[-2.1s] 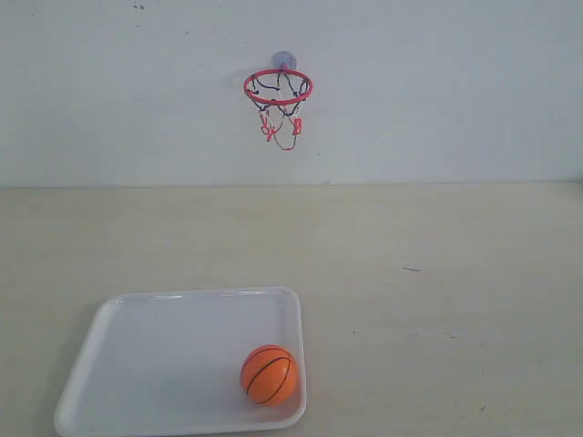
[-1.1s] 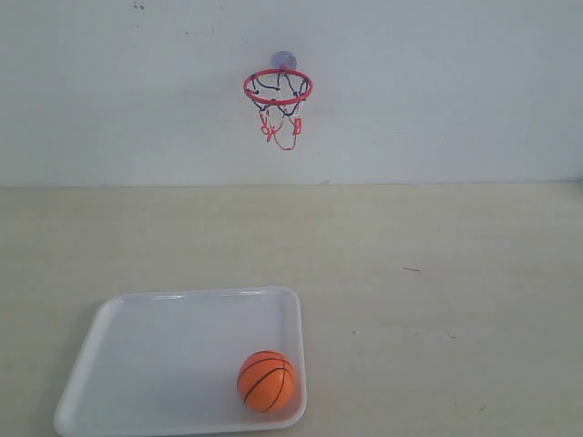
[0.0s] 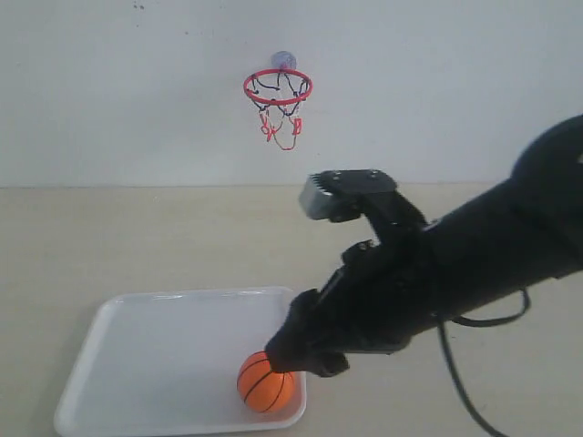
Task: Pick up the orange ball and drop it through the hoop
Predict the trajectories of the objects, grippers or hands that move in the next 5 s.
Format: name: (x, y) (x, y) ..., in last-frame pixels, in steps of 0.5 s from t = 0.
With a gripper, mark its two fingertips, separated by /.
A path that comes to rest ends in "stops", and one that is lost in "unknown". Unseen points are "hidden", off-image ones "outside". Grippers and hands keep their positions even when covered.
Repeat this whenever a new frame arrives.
small orange basketball: (266, 381) (266, 381) (268, 378) (269, 359) (271, 255) (317, 78) (281, 44) (277, 56) (278, 74) (294, 160) (308, 178)
robot's right gripper: (271, 358)/(321, 332) (231, 389)/(283, 362) (241, 392)/(290, 366) (246, 389)/(290, 365) (226, 262)/(273, 252) (300, 51)/(339, 66) (260, 32)/(291, 49) (257, 40)/(287, 59) (258, 37)/(290, 57) (254, 39)/(289, 60) (276, 48)/(290, 59)

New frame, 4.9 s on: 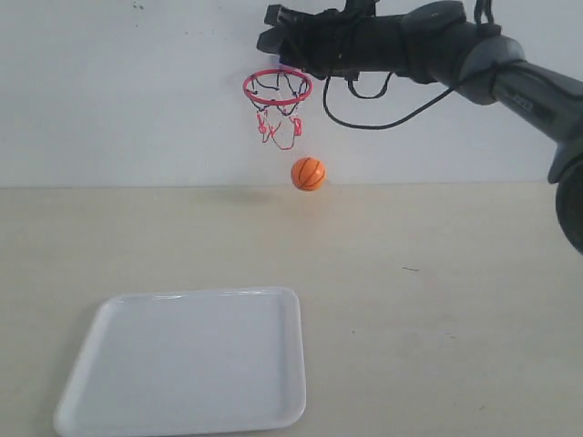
small orange basketball: (308, 174) (308, 195) (310, 189) (309, 192) (313, 196) (310, 196) stops
robot's right gripper: (262, 41)/(282, 55) (322, 79)/(332, 91) (348, 64)/(361, 75) (365, 125)/(378, 134) (416, 202)/(416, 202) (472, 363)/(473, 363) (474, 367)/(475, 366) outside outside outside outside

